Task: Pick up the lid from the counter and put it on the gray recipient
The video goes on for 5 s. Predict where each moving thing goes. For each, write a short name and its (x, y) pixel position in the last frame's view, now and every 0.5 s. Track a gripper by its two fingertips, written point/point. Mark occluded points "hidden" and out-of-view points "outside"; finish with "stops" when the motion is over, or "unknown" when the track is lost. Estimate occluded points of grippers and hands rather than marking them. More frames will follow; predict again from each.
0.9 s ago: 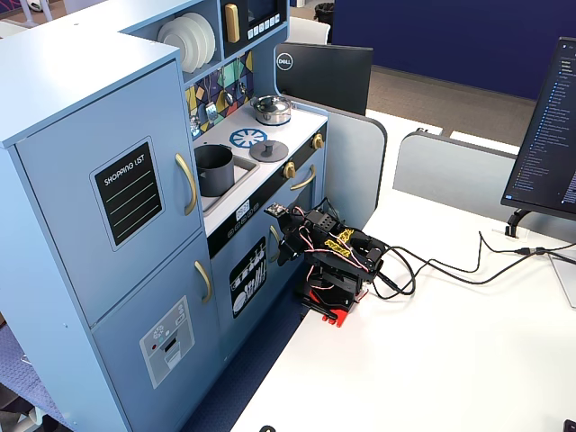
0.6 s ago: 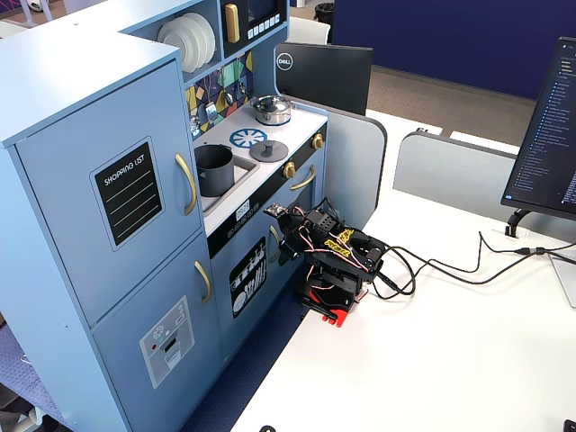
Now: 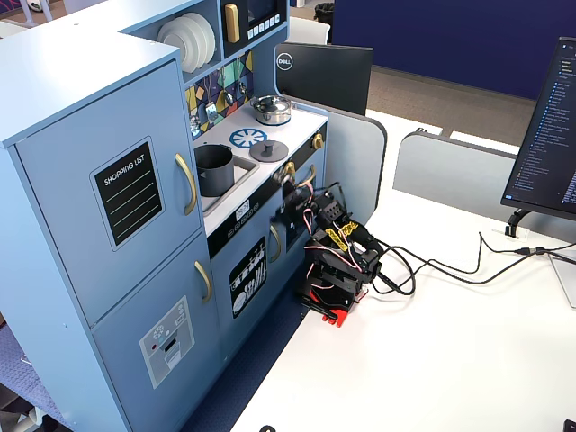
gray pot lid: (269, 150) (269, 150) (269, 150) (269, 150) (269, 150) (264, 148) (248, 143) (226, 136) (218, 141) (214, 148) (211, 154)
black robot gripper: (270, 221)/(273, 219) (271, 158)/(275, 157) (265, 155)/(268, 153) (256, 150)/(262, 145) (254, 150)/(261, 142) (255, 148)/(261, 142) (241, 143)/(247, 138) (218, 135)/(223, 131) (210, 140)/(216, 136) (206, 148)/(212, 144) (209, 160)/(214, 156)

